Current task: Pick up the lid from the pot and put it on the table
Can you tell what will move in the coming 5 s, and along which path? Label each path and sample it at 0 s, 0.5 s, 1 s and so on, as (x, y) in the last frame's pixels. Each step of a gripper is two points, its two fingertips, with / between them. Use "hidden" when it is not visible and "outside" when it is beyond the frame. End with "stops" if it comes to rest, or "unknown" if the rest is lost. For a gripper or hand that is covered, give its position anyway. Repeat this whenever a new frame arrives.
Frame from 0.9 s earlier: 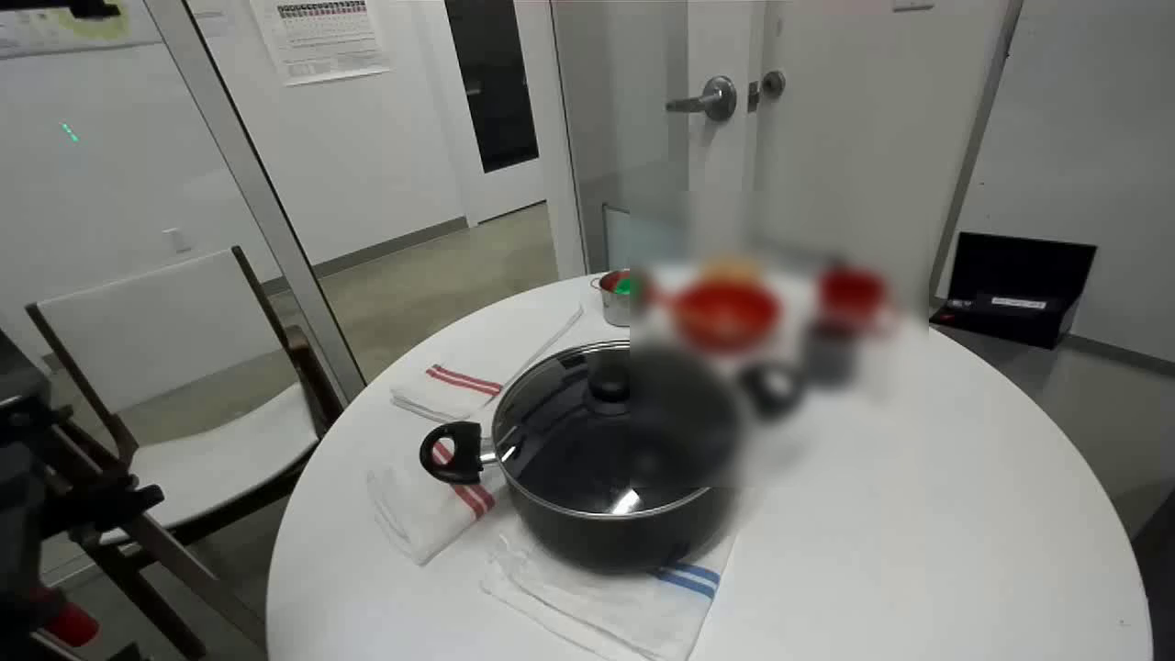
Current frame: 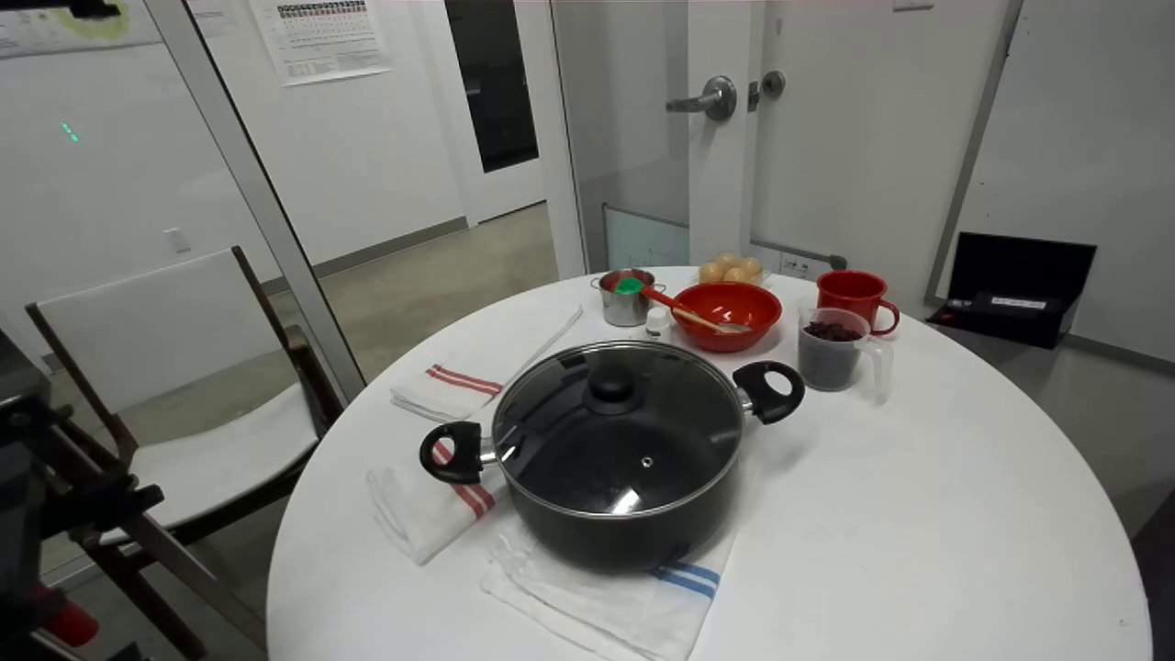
gripper: outside outside outside (375, 66)/(377, 66) (475, 200)/(471, 179) (515, 299)/(507, 266) (560, 357)/(555, 312) (596, 384)/(592, 336) (601, 412)/(598, 360) (615, 413)/(614, 378) (617, 409)/(616, 379)

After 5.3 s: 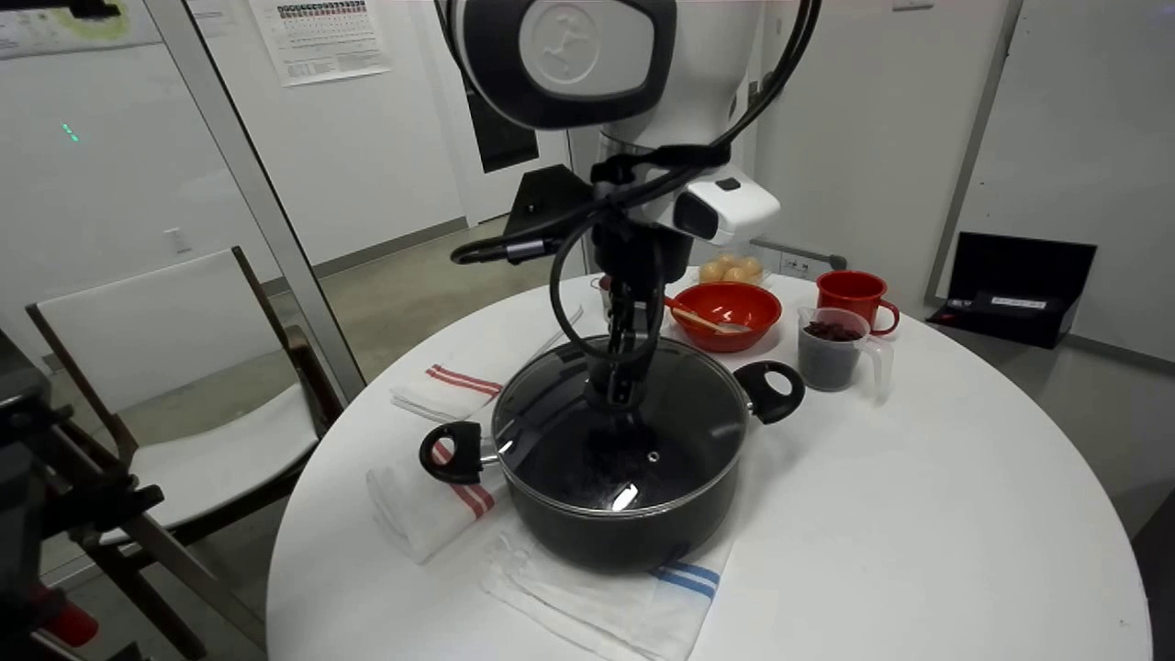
glass pot lid with black knob: (621, 420) (613, 380) (589, 296) (546, 258) (534, 255) (496, 266) (487, 295) (488, 329) (491, 358) (497, 365) (497, 365)
gripper: (619, 406)/(616, 375) (609, 361)/(602, 331) (593, 268)/(579, 249) (542, 227)/(521, 220) (537, 225)/(516, 220) (500, 243)/(479, 239) (481, 265)/(458, 262) (491, 301)/(468, 298) (502, 346)/(479, 341) (508, 348)/(484, 343) (523, 320)/(481, 311)

